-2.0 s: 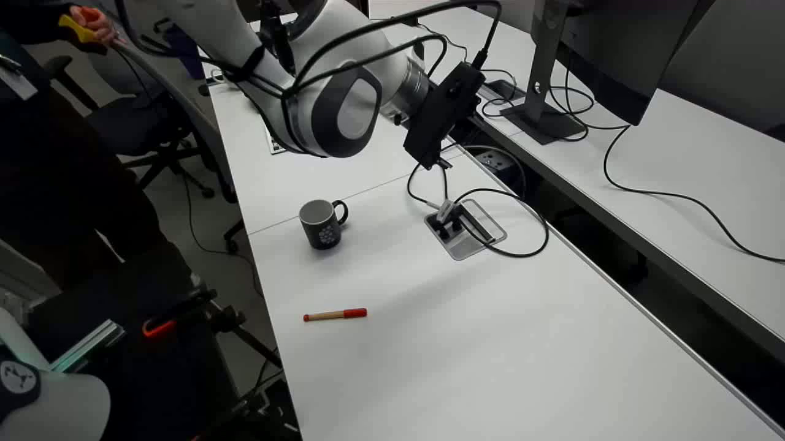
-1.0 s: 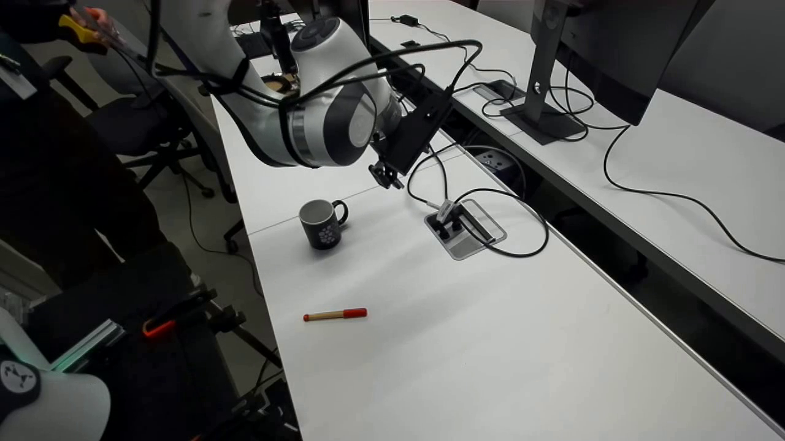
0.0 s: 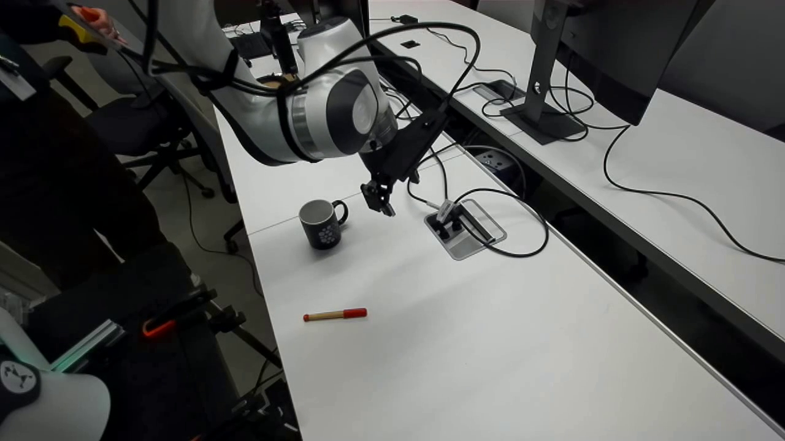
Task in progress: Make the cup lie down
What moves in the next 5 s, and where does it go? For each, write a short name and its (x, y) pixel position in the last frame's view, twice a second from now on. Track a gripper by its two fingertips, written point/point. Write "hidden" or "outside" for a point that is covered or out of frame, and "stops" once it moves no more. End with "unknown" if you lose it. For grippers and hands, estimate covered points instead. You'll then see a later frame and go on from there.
gripper: (415, 183)/(393, 214) (376, 194)/(357, 222) (355, 210)/(338, 237) (333, 216)/(322, 245) (333, 215)/(323, 245) (320, 205)/(311, 236) (303, 203)/(295, 234) (312, 204)/(304, 235) (310, 206)/(302, 236) (313, 209)/(305, 238) (317, 218)/(309, 242)

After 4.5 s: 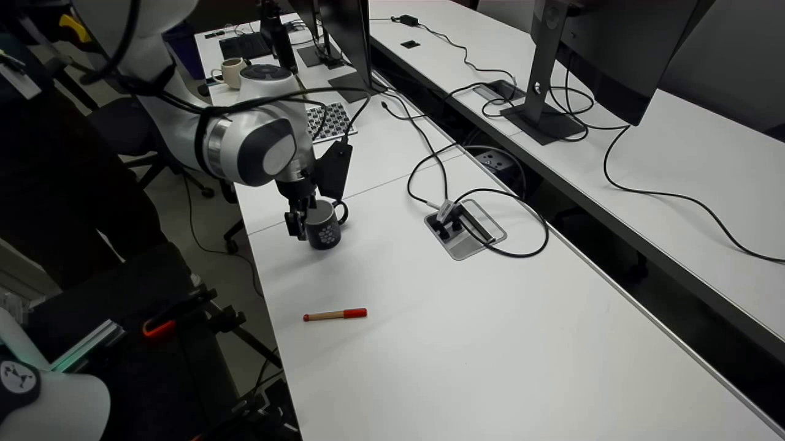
black patterned mug: (323, 224) (323, 224) (323, 224) (327, 222) (338, 220) (368, 225) (405, 225) (435, 244) (436, 254) (436, 264) (454, 286)
gripper: (313, 209)/(305, 238) (317, 217)/(308, 242) (317, 227)/(314, 237) (316, 231)/(315, 234) (327, 227)/(326, 229) (358, 231)/(356, 234) (390, 233)/(389, 235) (419, 249)/(417, 252) (413, 261)/(410, 264) (412, 265)/(410, 268) (432, 288)/(429, 291)

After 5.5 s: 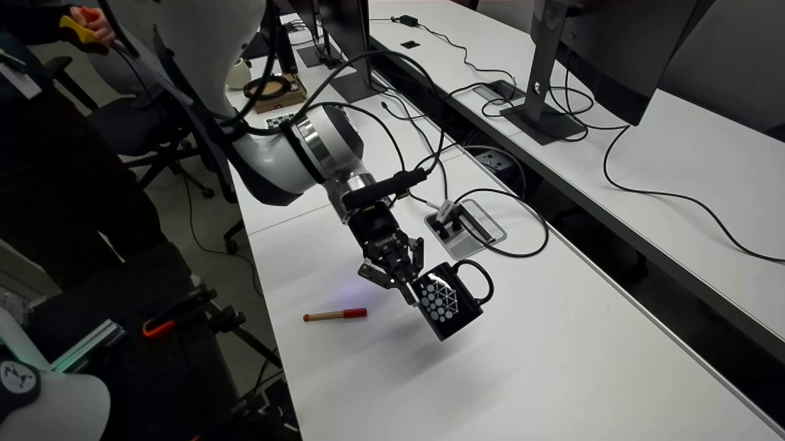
black patterned mug: (450, 300) (443, 305) (445, 312) (446, 326) (446, 328) (446, 331) (447, 332) (449, 338) stops
gripper: (426, 300)/(422, 303) (418, 306)/(415, 308) (423, 312)/(420, 314) (424, 328)/(421, 329) (425, 330)/(421, 332) (425, 331)/(422, 332) (426, 332)/(423, 333) (433, 327)/(417, 334) (441, 316)/(405, 331) (437, 312)/(402, 327) (427, 299)/(393, 315)

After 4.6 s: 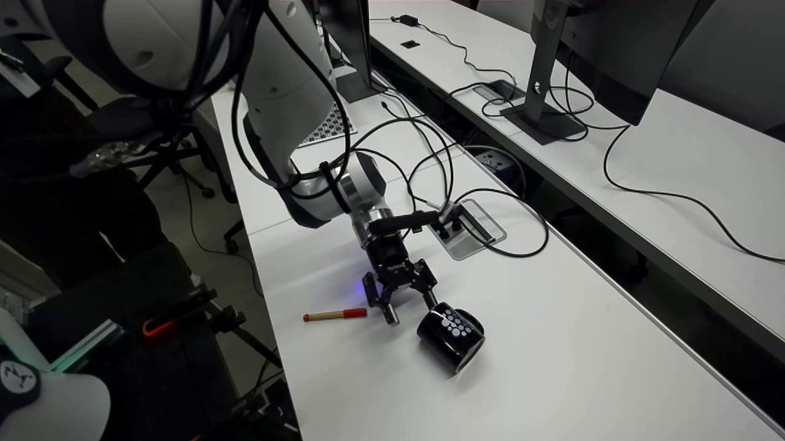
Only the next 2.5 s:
gripper: (436, 310)/(401, 325) (424, 294)/(391, 311) (421, 261)/(397, 288) (427, 239)/(413, 275) (430, 226)/(430, 265) (426, 206)/(440, 239)

